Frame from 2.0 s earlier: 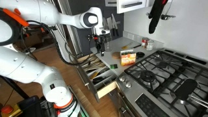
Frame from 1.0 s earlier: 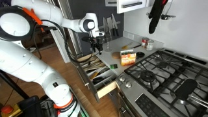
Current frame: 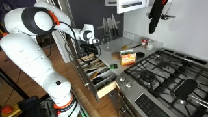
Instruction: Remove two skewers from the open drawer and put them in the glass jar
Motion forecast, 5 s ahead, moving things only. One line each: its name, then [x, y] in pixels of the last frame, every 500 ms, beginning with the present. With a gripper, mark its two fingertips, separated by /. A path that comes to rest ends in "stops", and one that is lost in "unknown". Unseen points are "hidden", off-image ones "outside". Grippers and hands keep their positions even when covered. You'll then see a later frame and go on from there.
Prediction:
gripper: [96, 58]/[89, 57] [90, 60]/[83, 58] [89, 61]/[82, 59] [89, 61]/[82, 59] [90, 62]/[83, 60] [92, 64]/[86, 63] [92, 65]/[87, 64] [90, 65]/[89, 65] stops

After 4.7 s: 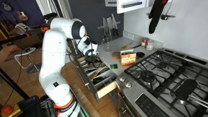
thin skewer: [91, 63] [91, 63] [91, 63] [91, 63] [91, 63] [91, 63] [91, 63] [90, 62] [90, 60] [90, 58] [91, 54]
gripper: [90, 65]/[89, 65] [90, 64]/[89, 64] [90, 65]/[88, 65] [89, 65]/[88, 65] [90, 65]/[88, 65] [89, 65]/[88, 65] [89, 64]/[88, 64] [89, 64]/[88, 64] [90, 60]/[89, 60] [90, 59]/[89, 59] [91, 53]/[89, 53]

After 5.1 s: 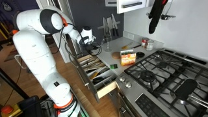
thin skewer: [91, 53] [95, 46] [98, 38] [101, 30] [103, 24] [105, 21] [107, 21] [108, 24] [110, 28] [110, 31] [110, 33]
gripper: [91, 52]/[89, 52] [91, 46]/[90, 46] [93, 37]/[92, 37] [97, 23]/[96, 23] [97, 19]/[96, 19] [98, 13]/[97, 13] [102, 14]/[101, 14] [105, 21]/[104, 21] [106, 22]/[105, 23] [107, 24]/[106, 25] [108, 27]/[107, 27]

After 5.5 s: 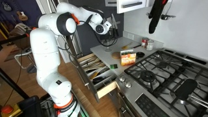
thin skewer: [110, 37] [109, 38] [109, 39] [109, 40] stops
gripper: [109, 31]/[108, 31] [108, 34]/[107, 34] [108, 35]/[107, 35] [108, 36]/[107, 36] [108, 37]/[107, 37] [109, 37]/[107, 37] [111, 35]/[105, 36] [109, 30]/[102, 31] [103, 37]/[96, 38] [102, 35]/[96, 37] [102, 35]/[95, 37]

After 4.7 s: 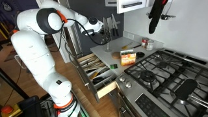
gripper: [102, 35]/[96, 37] [98, 36]/[92, 38] [90, 42]/[83, 43] [90, 45]/[83, 47] [89, 48]/[82, 49] [87, 53]/[80, 55] [87, 57]/[81, 59] [89, 60]/[83, 62] [90, 62]/[84, 63] [89, 63]/[86, 64] [89, 63]/[88, 63]

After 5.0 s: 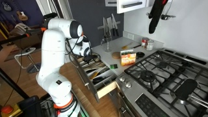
thin skewer: [90, 63] [88, 58] [87, 54] [88, 49] [92, 43] [96, 38] [100, 32] [104, 26] [106, 26] [108, 27] [110, 29]
gripper: [89, 63]/[88, 63] [87, 58]/[86, 58] [86, 54]/[85, 55] [87, 50]/[86, 50] [88, 41]/[87, 41] [90, 36]/[89, 37] [93, 24]/[92, 25] [97, 18]/[97, 19] [98, 18]/[98, 19] [104, 20]/[103, 20] [107, 23]/[106, 23]

